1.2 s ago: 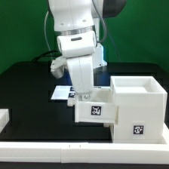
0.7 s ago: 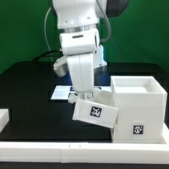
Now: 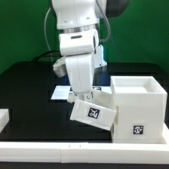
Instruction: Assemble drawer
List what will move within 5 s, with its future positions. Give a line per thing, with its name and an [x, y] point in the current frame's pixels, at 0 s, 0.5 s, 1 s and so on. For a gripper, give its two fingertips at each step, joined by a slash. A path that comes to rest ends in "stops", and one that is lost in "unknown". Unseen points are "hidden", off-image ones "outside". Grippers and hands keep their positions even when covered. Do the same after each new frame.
white drawer with knob and tag: [93, 109] [92, 107] [80, 113] [67, 125] [66, 126] [66, 128] [66, 129] [67, 127] [68, 125] [75, 118] [85, 110]
gripper: [89, 99]/[89, 98] [86, 94]/[86, 93] [76, 104]/[76, 103] [66, 118]/[66, 118] [66, 120]/[66, 119] [65, 123]/[67, 117] [67, 126]/[73, 117] [68, 126]/[73, 118] [70, 122]/[70, 121] [79, 107]/[80, 107] [85, 105]/[85, 104]

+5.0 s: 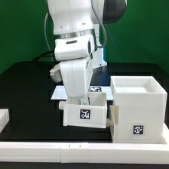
white drawer with knob and tag: [85, 110] [78, 111] [86, 110] [93, 107] [96, 106] [96, 105] [108, 105] [108, 105] [107, 106] stops
gripper: [85, 105]/[85, 104] [79, 107]/[79, 106] [86, 104]/[86, 103] [96, 100]/[96, 99] [95, 100]/[95, 99] [94, 100]/[94, 99] [107, 99]/[107, 98] [107, 100]/[106, 97] [99, 95]/[99, 85] [63, 99]/[67, 88] [76, 113]/[79, 100]

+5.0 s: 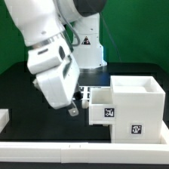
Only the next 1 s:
white drawer with knob and tag: [107, 106] [120, 104] [128, 102]
gripper: [76, 113]/[79, 100] [104, 110]/[106, 98] [104, 111]/[107, 99]

